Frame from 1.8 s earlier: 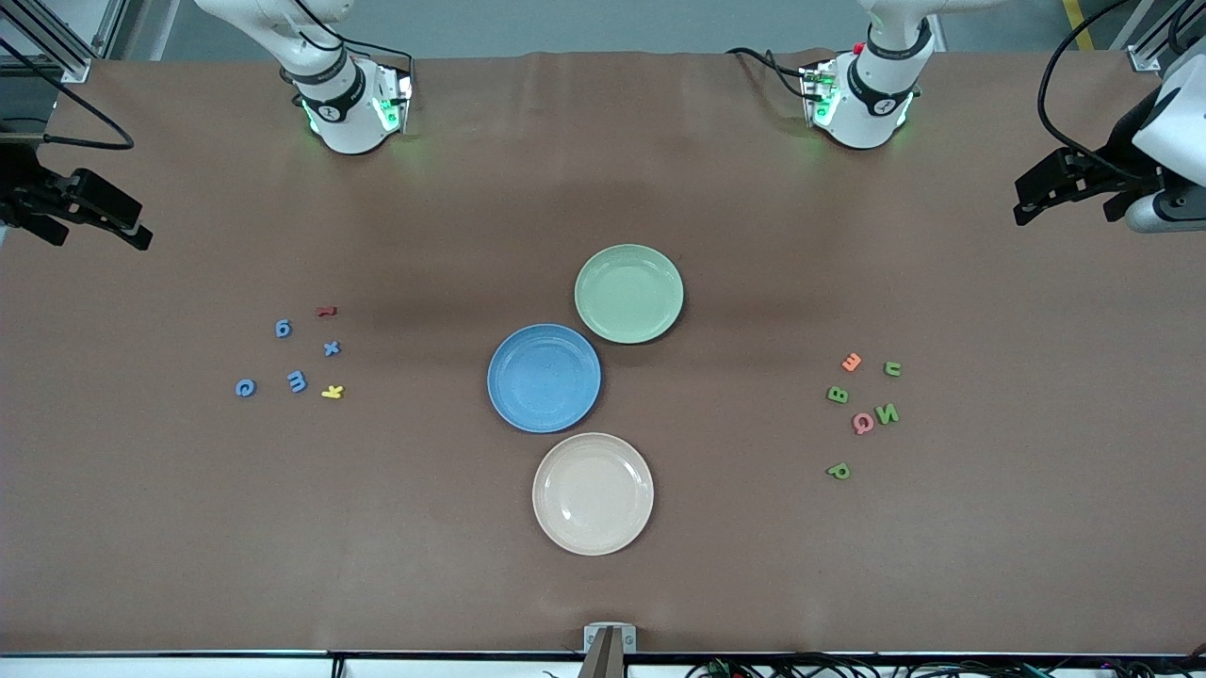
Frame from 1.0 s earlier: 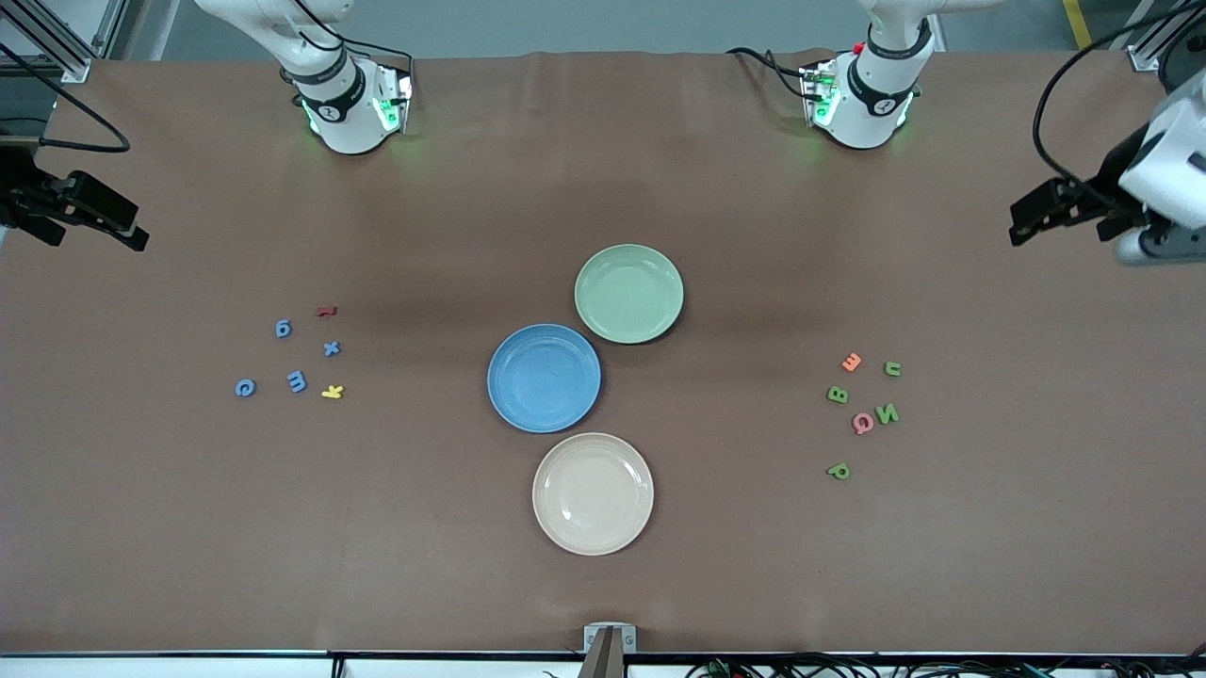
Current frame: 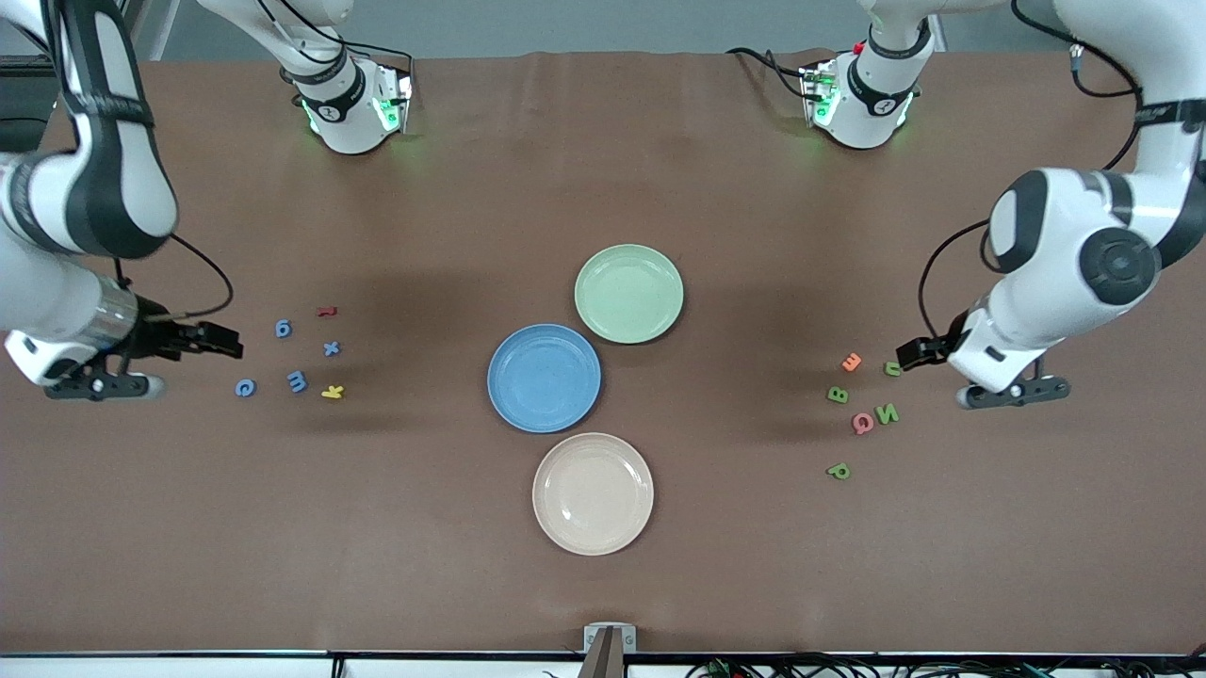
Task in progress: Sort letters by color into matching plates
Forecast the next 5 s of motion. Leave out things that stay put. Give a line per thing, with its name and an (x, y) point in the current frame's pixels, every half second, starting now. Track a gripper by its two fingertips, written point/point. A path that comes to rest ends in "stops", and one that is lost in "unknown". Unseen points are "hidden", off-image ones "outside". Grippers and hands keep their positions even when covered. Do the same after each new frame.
blue letter m: (296, 380) (296, 380) (296, 380) (296, 381) (296, 382) (296, 382) (296, 383) (311, 379) (353, 365) (396, 351) (460, 346)
robot's left gripper: (906, 366)/(963, 360) (854, 380)/(900, 385) (834, 386)/(868, 394) (828, 387)/(859, 394) (824, 394)/(853, 400) (832, 396)/(850, 400) (798, 372)/(817, 374) (718, 336)/(736, 334) (656, 294)/(674, 290) (623, 273)/(640, 266) (621, 292)/(658, 273)
robot's right gripper: (181, 355)/(238, 353) (230, 388)/(281, 381) (262, 391)/(298, 383) (274, 389)/(304, 380) (273, 387)/(303, 378) (278, 385)/(306, 375) (286, 383)/(303, 377) (287, 384)/(301, 379) (267, 367)/(282, 363) (353, 341)/(368, 339) (455, 339)/(470, 340)

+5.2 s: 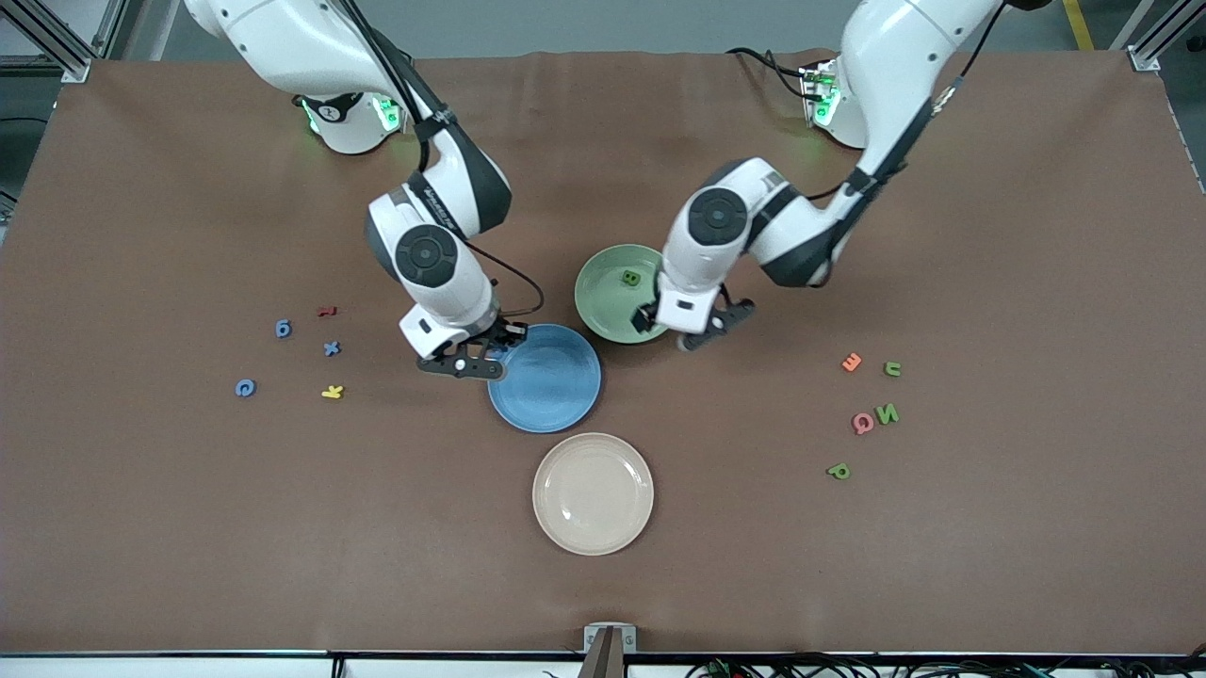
blue letter m: (505, 350) (547, 352) stops
robot's left gripper: (645, 326)/(687, 301) (752, 398)/(793, 369) (825, 435)/(865, 407) (838, 452)/(873, 430) (834, 454)/(869, 440) (830, 461)/(861, 449) (831, 467)/(862, 455) (819, 468)/(851, 457) (819, 472)/(851, 461) (827, 475)/(858, 464) (829, 475)/(861, 465)
robot's right gripper: (489, 344)/(504, 345) (536, 351)/(549, 352) (545, 350)/(561, 352) (505, 332)/(555, 339) (379, 326)/(436, 331) (285, 345)/(339, 340) (285, 354)/(333, 345) (299, 357)/(341, 348) (311, 353)/(345, 346) (317, 352)/(345, 346) (322, 352)/(336, 349)

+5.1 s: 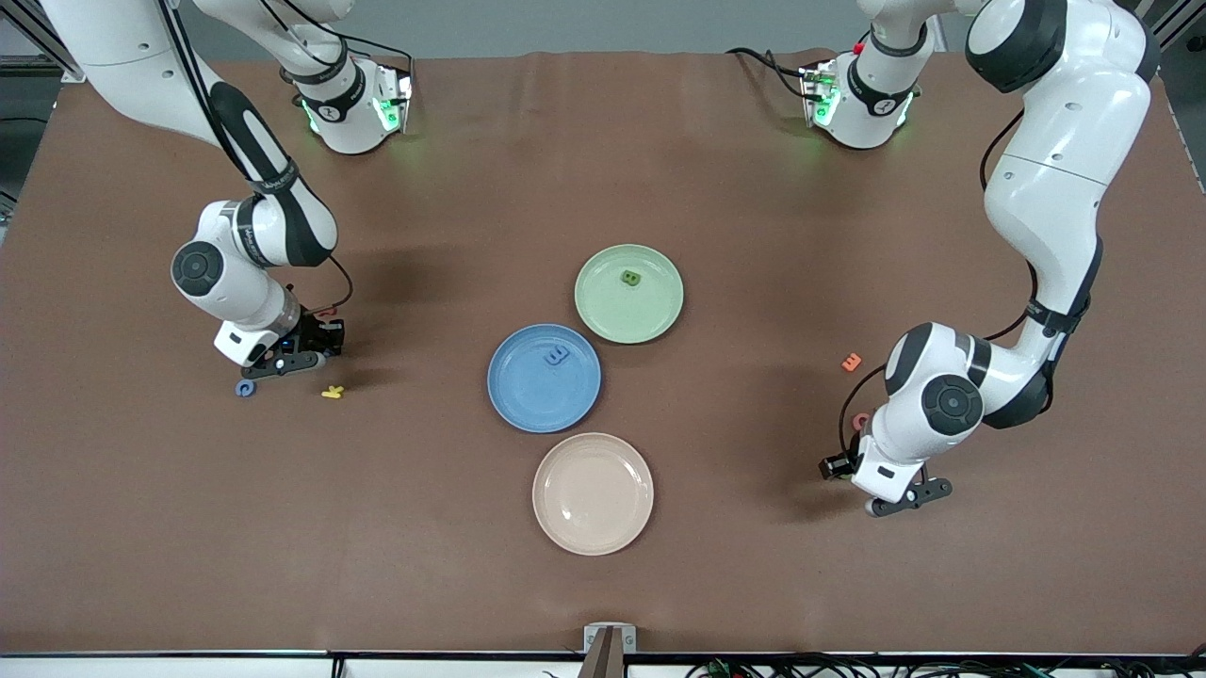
green letter P: (839, 471) hidden hidden hidden hidden hidden hidden hidden hidden (658, 299) (658, 299)
robot's left gripper: (829, 475)/(861, 465) (832, 475)/(859, 467) (836, 476)/(854, 470) (816, 467)/(835, 461) (759, 401)/(776, 393) (682, 347)/(698, 335) (647, 308)/(660, 295) (640, 297)/(654, 285) (642, 310)/(667, 287) (660, 357)/(694, 326) (749, 402)/(789, 373)
robot's right gripper: (322, 352)/(336, 349) (336, 355)/(349, 353) (419, 335)/(434, 336) (517, 334)/(532, 337) (529, 355)/(543, 358) (523, 358)/(536, 361) (516, 356)/(541, 362) (463, 316)/(516, 329) (324, 305)/(383, 312) (210, 324)/(266, 318) (213, 337)/(263, 328)

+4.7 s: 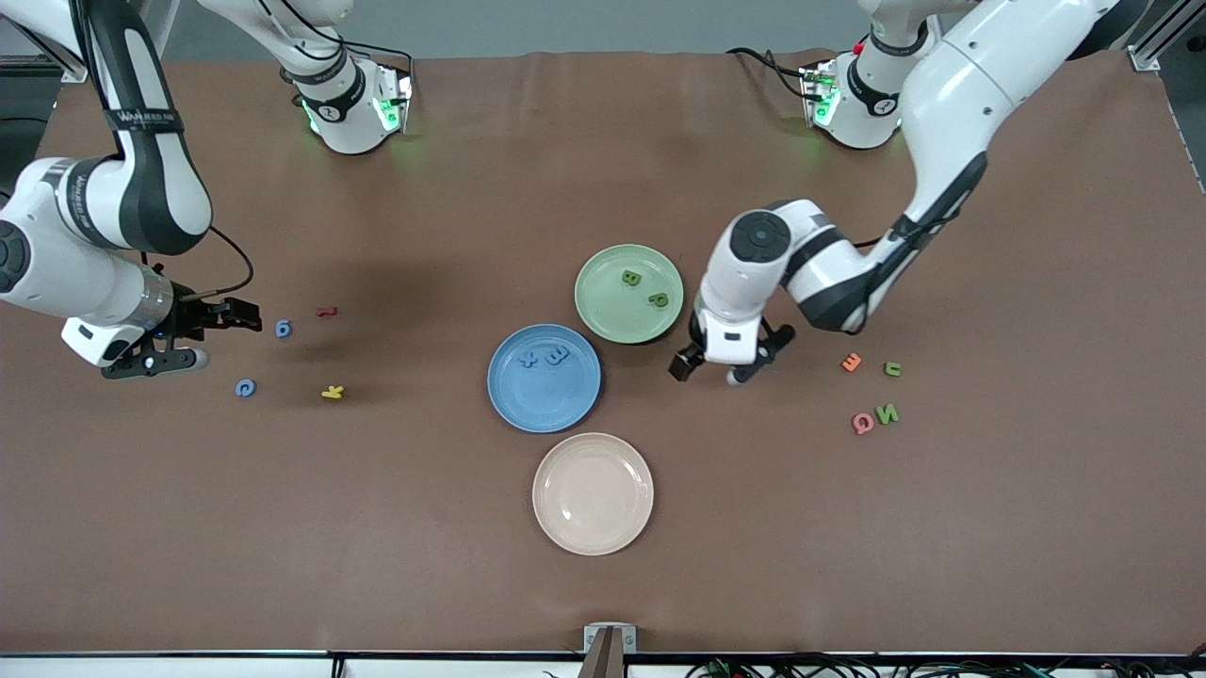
robot's left gripper: (683, 378)/(718, 347) (776, 409)/(817, 381) (847, 418)/(890, 391) (887, 411)/(929, 387) (898, 408)/(940, 384) (898, 405)/(940, 381) (895, 394)/(938, 373) (887, 398)/(928, 381) (893, 403)/(934, 388) (889, 411)/(928, 396) (885, 416)/(923, 402)
robot's right gripper: (203, 335)/(257, 326) (222, 337)/(270, 328) (251, 334)/(287, 327) (261, 339)/(295, 331) (265, 332)/(295, 326) (273, 330)/(292, 326) (276, 331)/(289, 328) (264, 335)/(277, 332) (280, 334)/(295, 332) (418, 330)/(433, 332) (542, 347)/(555, 351)

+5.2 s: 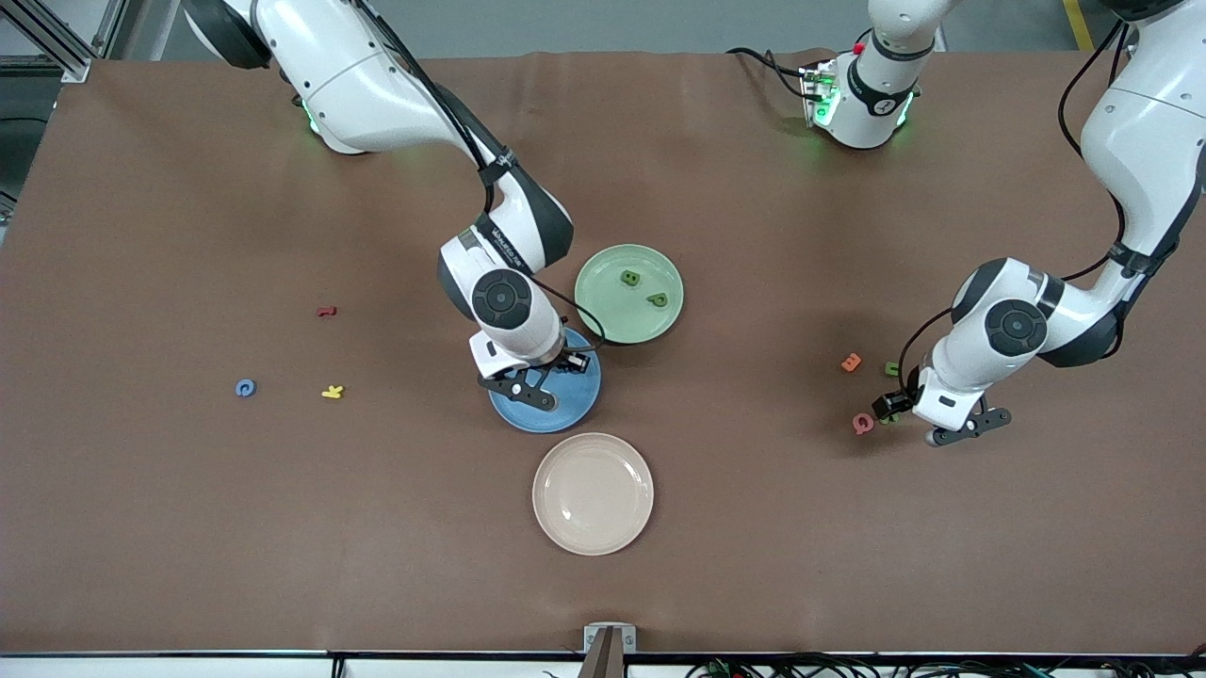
robot's left gripper: (883, 415)/(921, 403) (884, 419)/(921, 406) (874, 418)/(912, 406) (875, 419)/(913, 407) (877, 419)/(914, 407) (876, 418)/(914, 406) (878, 417)/(911, 407) (889, 420)/(905, 415) (874, 414)/(891, 408) (812, 395)/(829, 389) (719, 358)/(735, 350)
robot's right gripper: (553, 361)/(566, 366) (559, 373)/(572, 378) (558, 376)/(576, 383) (521, 347)/(569, 363) (356, 305)/(416, 314) (193, 315)/(251, 313) (137, 365)/(194, 360) (171, 390)/(223, 386) (199, 398)/(247, 391) (219, 395)/(253, 389) (228, 390)/(253, 386)

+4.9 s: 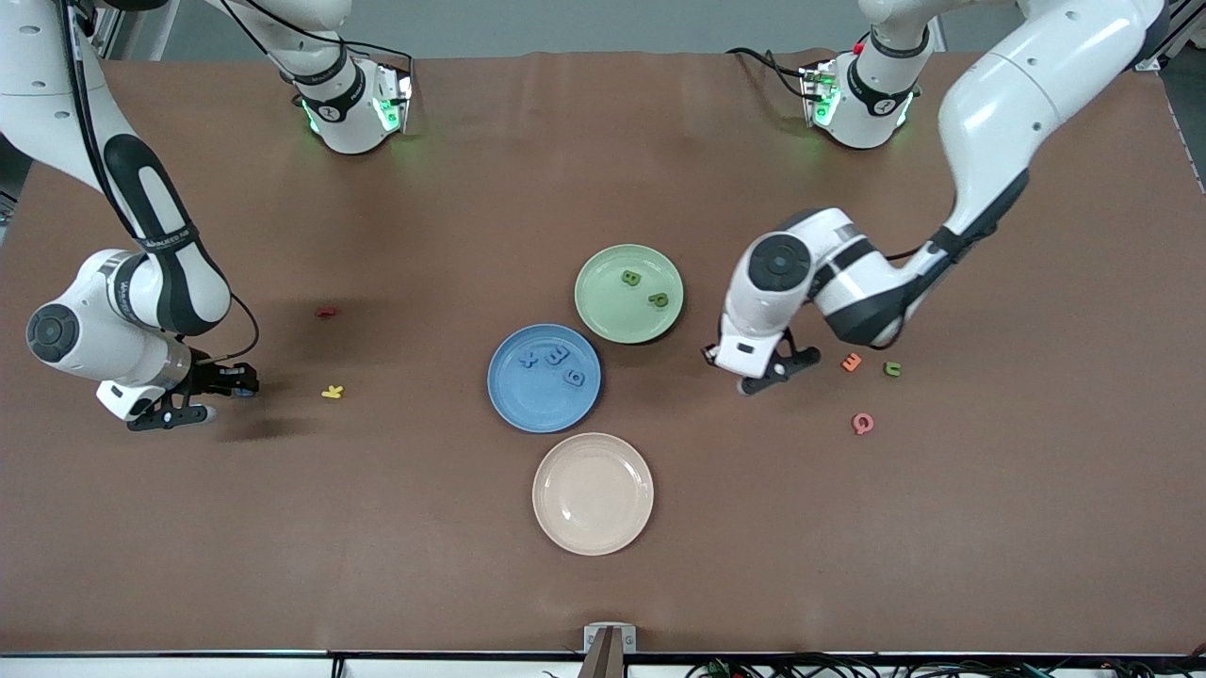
blue letter e: (245, 388) (245, 388) (245, 388) hidden hidden hidden hidden hidden hidden hidden (539, 394)
robot's left gripper: (727, 362)/(743, 354) (661, 319)/(675, 309) (611, 283)/(624, 273) (606, 282)/(627, 266) (639, 333)/(674, 301) (776, 400)/(814, 367) (856, 392)/(898, 366) (882, 371)/(927, 353) (881, 355)/(927, 350) (876, 354)/(916, 355) (882, 355)/(917, 357)
robot's right gripper: (228, 390)/(253, 386) (226, 388)/(251, 384) (227, 390)/(253, 386) (232, 392)/(251, 389) (234, 394)/(251, 391) (234, 389)/(254, 387) (358, 362)/(379, 365) (492, 367)/(510, 373) (514, 387)/(531, 394) (530, 390)/(547, 396) (495, 359)/(540, 375)

